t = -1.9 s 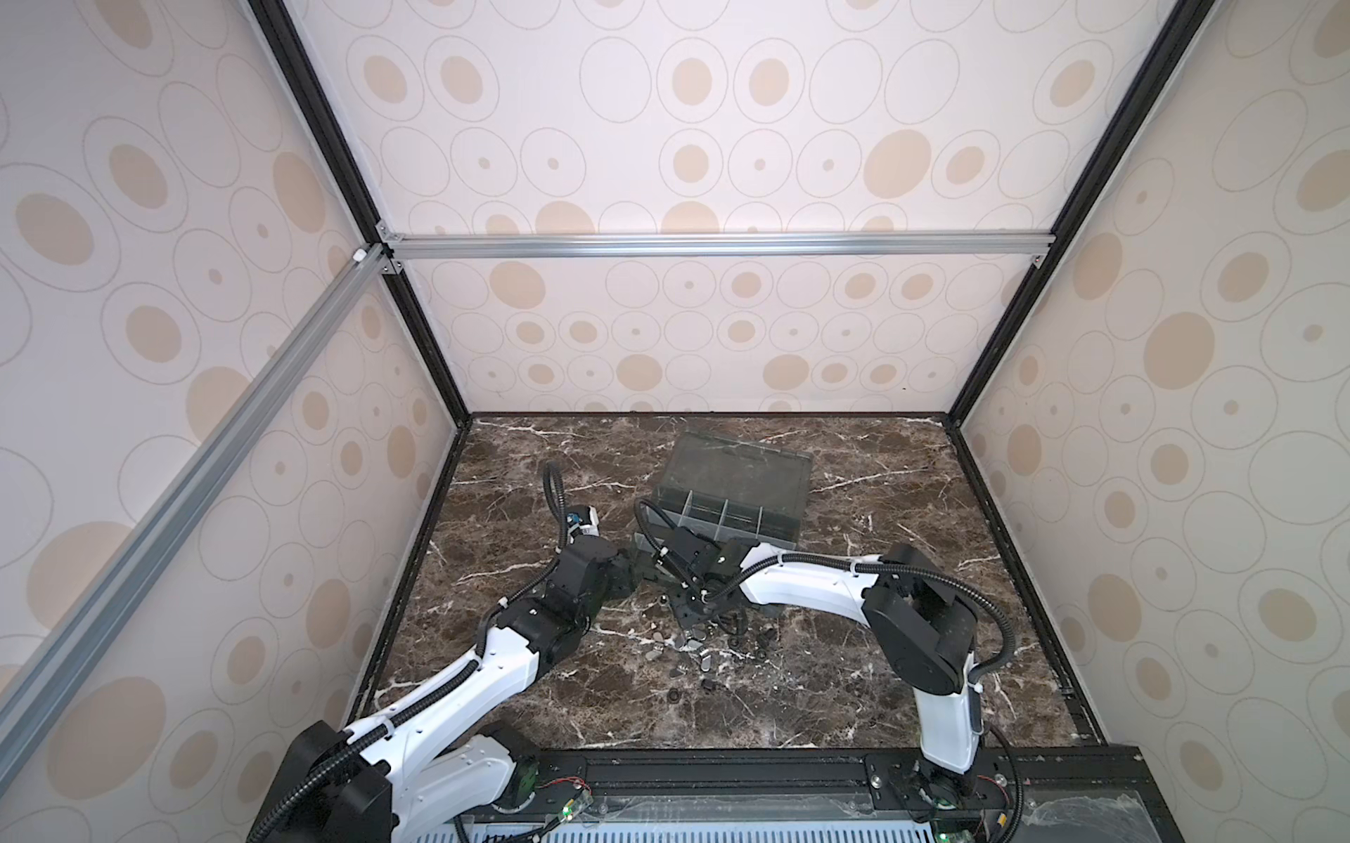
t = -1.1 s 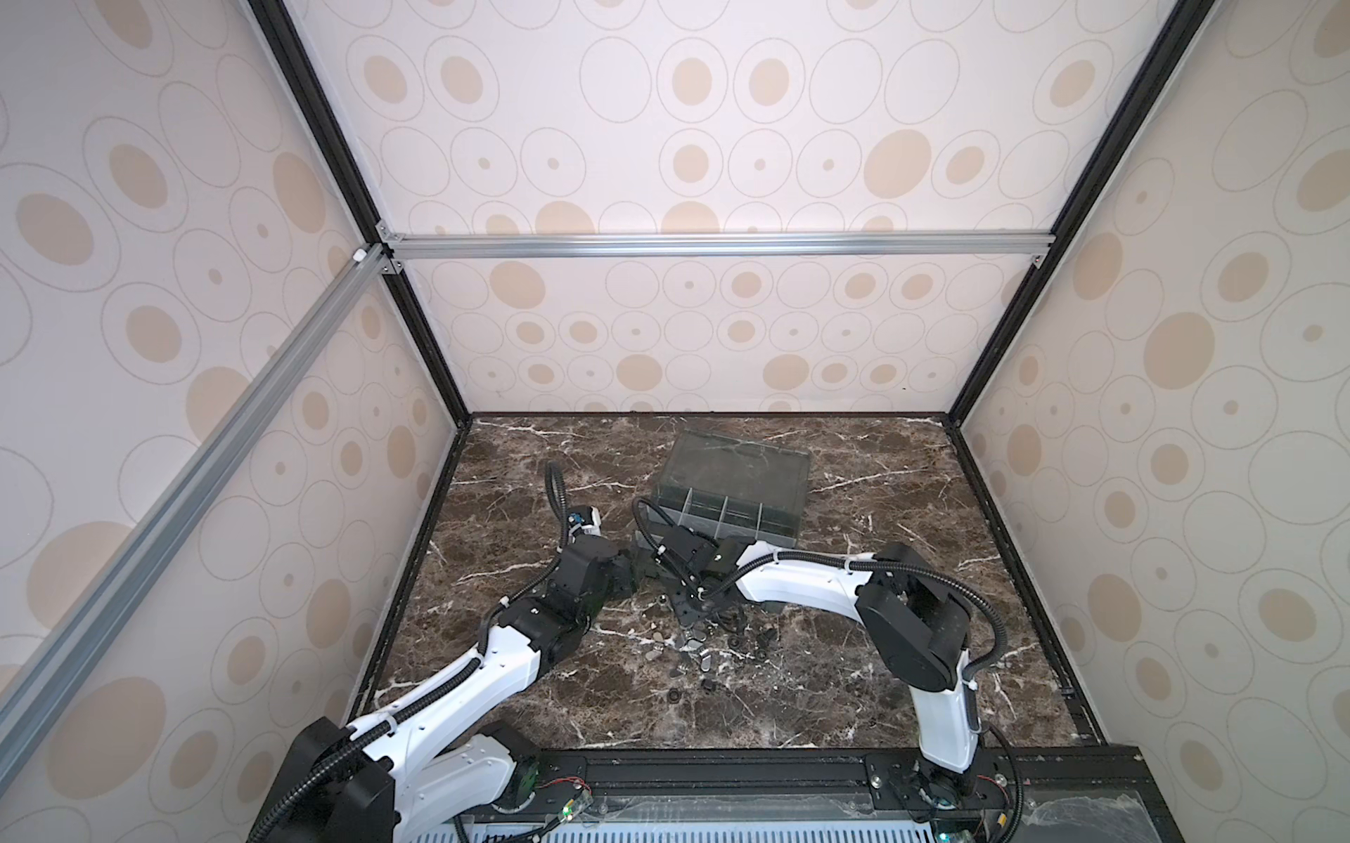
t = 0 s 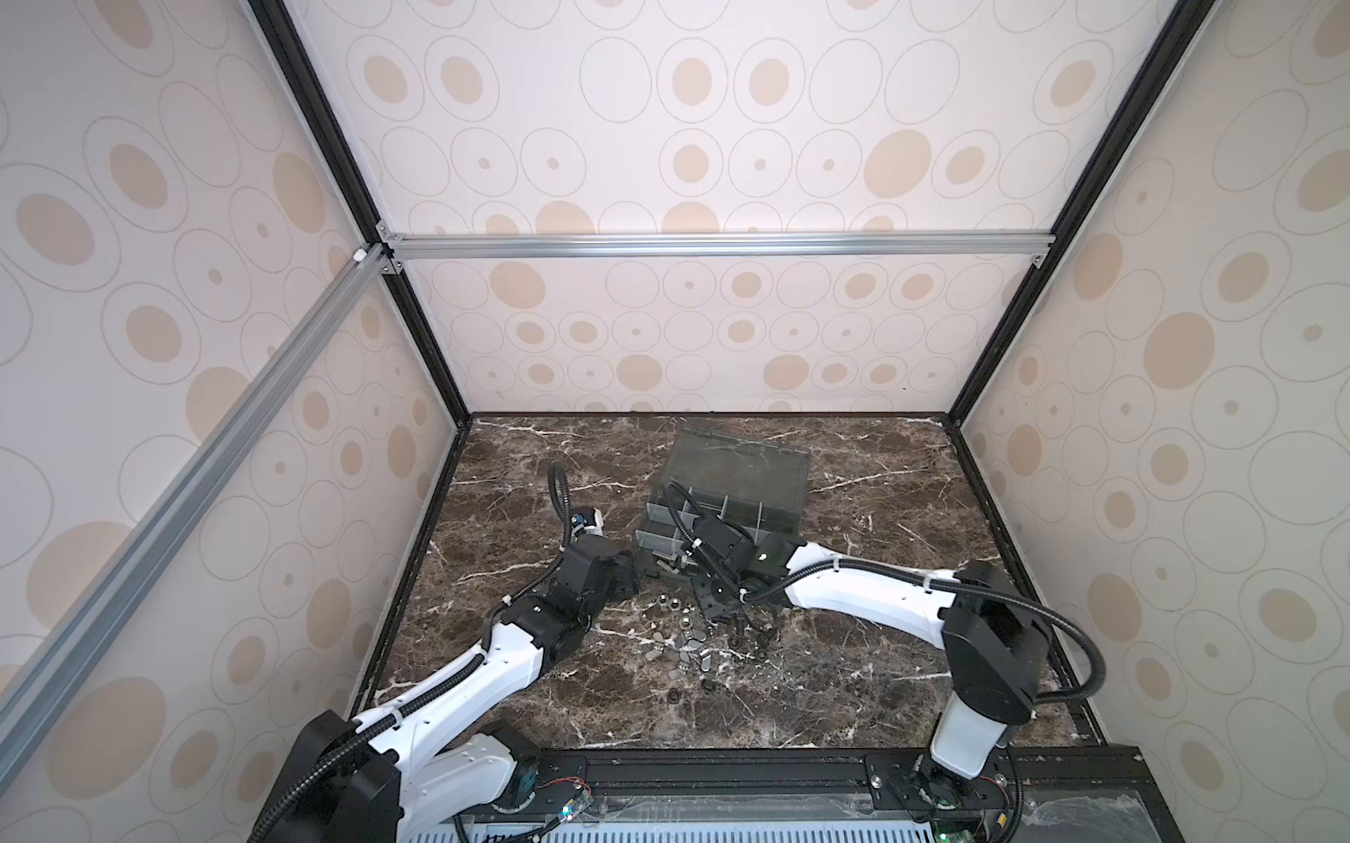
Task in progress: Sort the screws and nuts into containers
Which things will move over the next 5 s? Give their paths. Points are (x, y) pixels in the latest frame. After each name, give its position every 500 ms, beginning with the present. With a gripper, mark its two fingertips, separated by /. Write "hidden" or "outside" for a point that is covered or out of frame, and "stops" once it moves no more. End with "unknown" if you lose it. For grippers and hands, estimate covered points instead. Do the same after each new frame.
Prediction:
left gripper: (629, 601)/(637, 592) (631, 603)/(641, 594) (631, 607)/(641, 601) (635, 607)/(645, 601) (640, 611)/(651, 606) (646, 614)/(658, 610) (654, 615)/(668, 613) (660, 615)/(674, 613) (664, 615)/(674, 613) (666, 615)/(673, 613) (683, 603)/(689, 601)
right gripper: (711, 620)/(717, 622) (734, 588)/(740, 590) (730, 584)/(736, 586) (736, 599)/(749, 603) (747, 601)/(759, 605) (756, 604)/(768, 608) (762, 608)/(775, 612) (765, 612)/(778, 616) (767, 615)/(780, 617) stops

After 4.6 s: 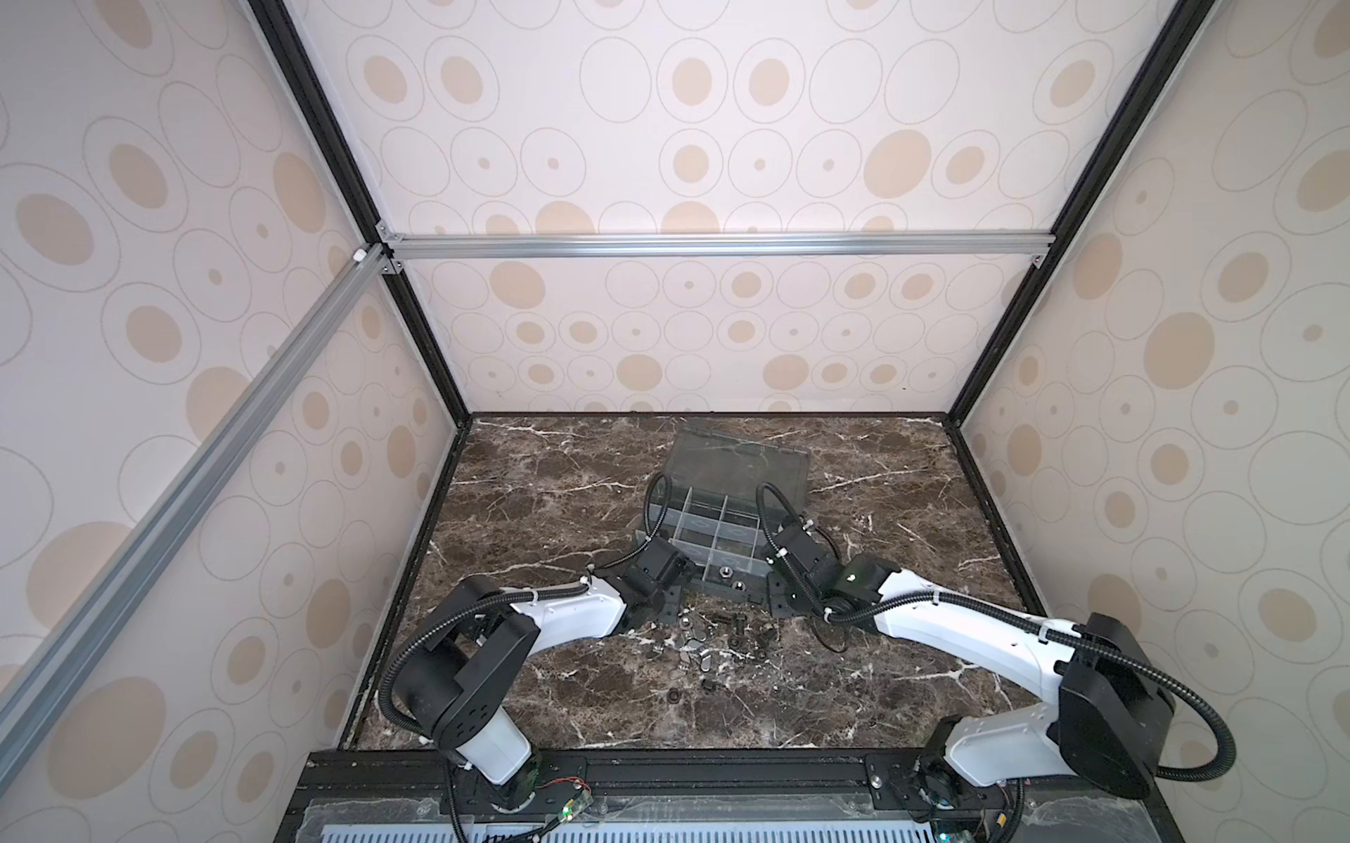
left gripper: (667, 615)/(673, 613) (688, 599)/(695, 597) (710, 584)/(716, 582) (715, 586)/(725, 583) (708, 586)/(720, 582) (696, 589)/(709, 585) (687, 591)/(699, 586) (671, 594)/(684, 590) (642, 605)/(653, 600) (624, 614)/(634, 608) (619, 619)/(630, 613)
right gripper: (772, 615)/(785, 617) (776, 615)/(789, 617) (780, 615)/(793, 617) (782, 615)/(795, 617) (784, 617)/(797, 619) (780, 621)/(793, 623) (768, 621)/(781, 624) (750, 620)/(762, 625) (712, 624)/(725, 628) (684, 625)/(697, 629) (672, 625)/(685, 629)

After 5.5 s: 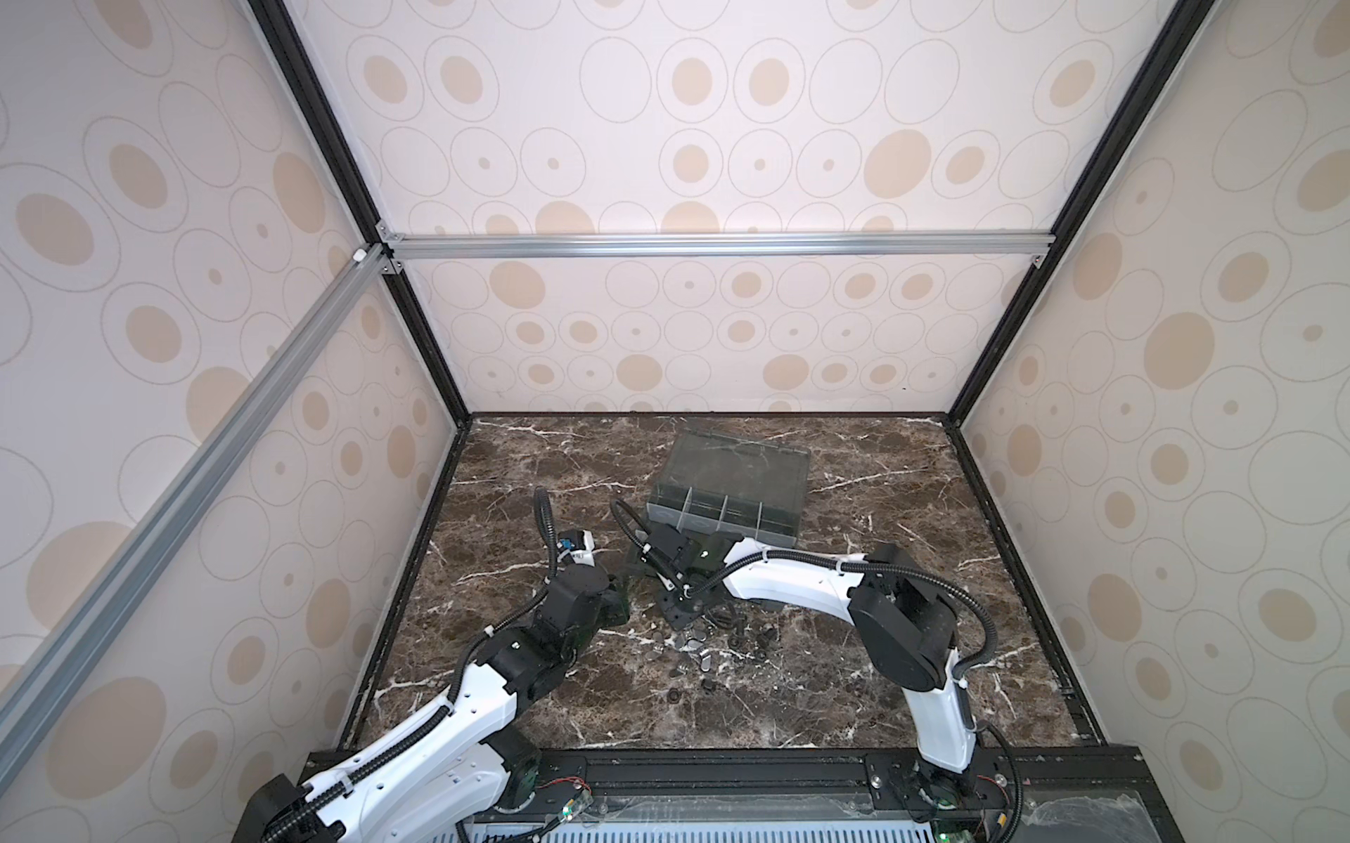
left gripper: (616, 626)/(629, 620) (614, 628)/(627, 622) (614, 628)/(627, 622) (619, 626)/(632, 620) (624, 626)/(637, 620) (626, 624)/(639, 618) (628, 624)/(639, 617) (629, 624)/(641, 617) (634, 627)/(646, 621) (642, 630)/(654, 625) (660, 634)/(673, 628)
right gripper: (669, 626)/(679, 630) (667, 624)/(675, 628) (667, 622)/(673, 626) (693, 620)/(699, 622) (744, 603)/(750, 605) (755, 599)/(761, 601) (755, 600)/(763, 602) (757, 602)/(766, 604) (759, 604)/(771, 608) (763, 607)/(775, 611) (769, 610)/(781, 614)

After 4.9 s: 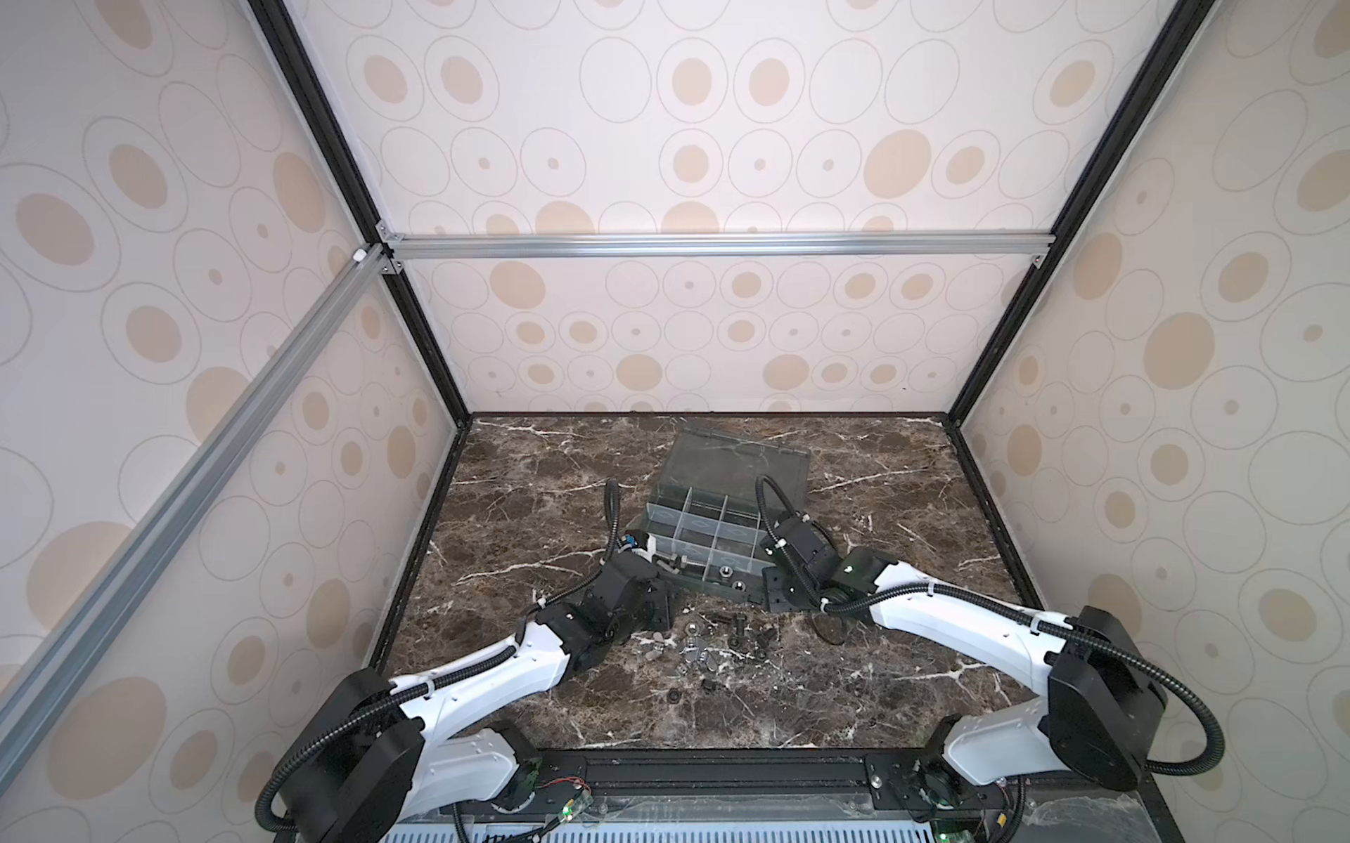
left gripper: (658, 632)/(671, 626) (669, 639)/(683, 634) (681, 645)/(695, 642) (688, 652)/(702, 650) (688, 653)/(701, 651) (688, 653)/(699, 651) (693, 650)/(699, 647) (710, 631)/(716, 628) (733, 610)/(740, 608) (754, 601)/(761, 599) (755, 600)/(764, 598)
right gripper: (768, 609)/(780, 613) (773, 614)/(785, 617) (778, 619)/(790, 621) (780, 623)/(793, 625) (782, 625)/(794, 627) (783, 627)/(796, 629) (786, 628)/(798, 630) (791, 627)/(804, 629) (797, 626)/(809, 628) (803, 625)/(816, 628) (808, 624)/(821, 628)

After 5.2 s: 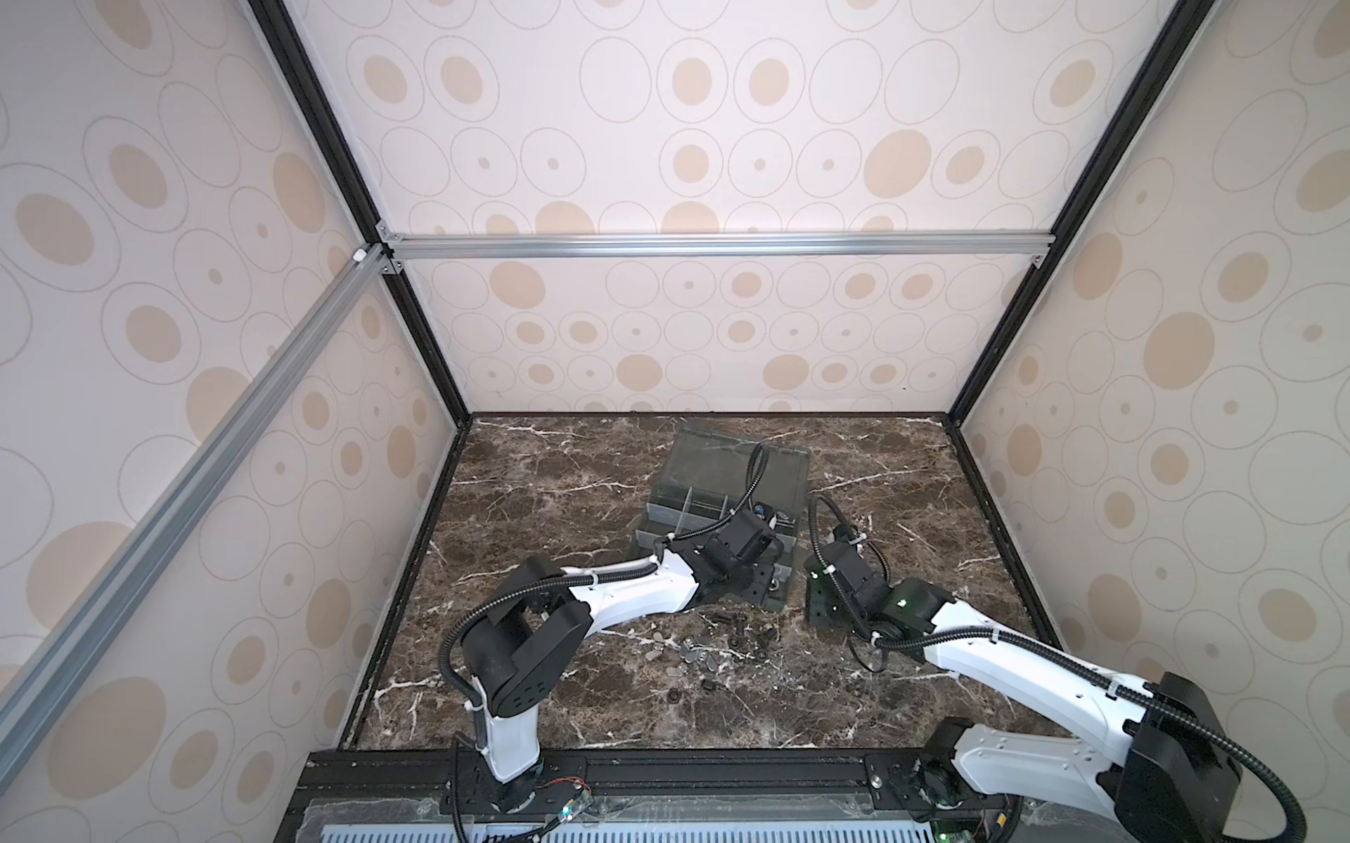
left gripper: (755, 599)/(766, 596) (740, 603)/(753, 599) (715, 596)/(728, 590) (689, 594)/(702, 588) (664, 600)/(677, 594) (641, 610)/(653, 604) (630, 618)/(643, 612) stops
right gripper: (808, 624)/(821, 628) (812, 626)/(825, 630) (812, 628)/(825, 632) (812, 628)/(825, 632) (808, 632)/(821, 636) (776, 636)/(789, 640) (731, 643)/(744, 647) (715, 631)/(728, 637) stops

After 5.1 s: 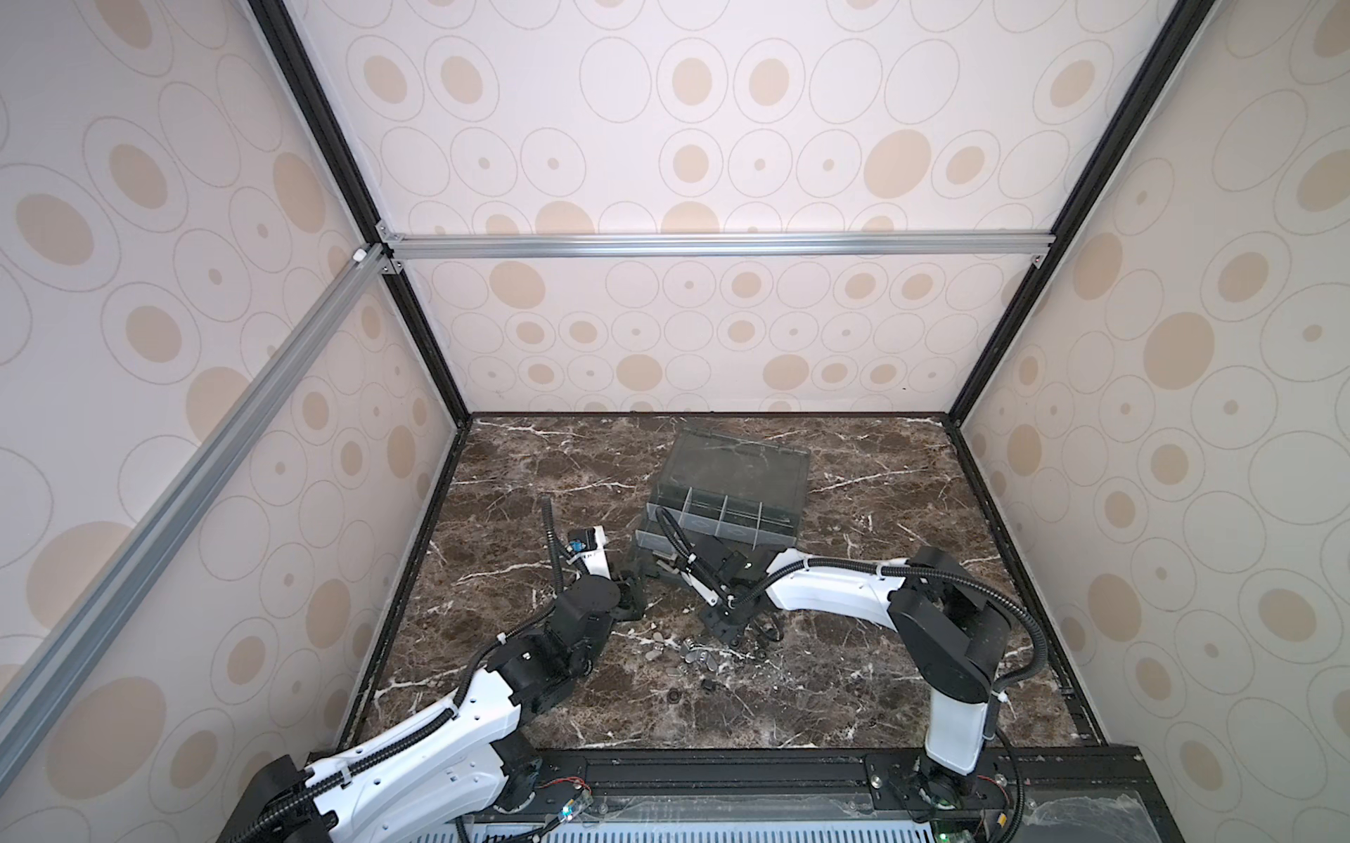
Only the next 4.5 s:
left gripper: (633, 620)/(645, 613) (633, 622)/(645, 615) (638, 628)/(650, 622) (642, 630)/(655, 623) (655, 625)/(668, 619) (682, 629)/(696, 624) (713, 636)/(728, 632) (733, 650)/(748, 643) (742, 654)/(756, 648) (745, 655)/(757, 649)
right gripper: (719, 639)/(726, 643) (732, 622)/(738, 624) (776, 568)/(783, 570) (774, 572)/(783, 574) (774, 568)/(784, 570) (781, 576)/(792, 578) (789, 588)/(802, 590) (795, 593)/(807, 595) stops

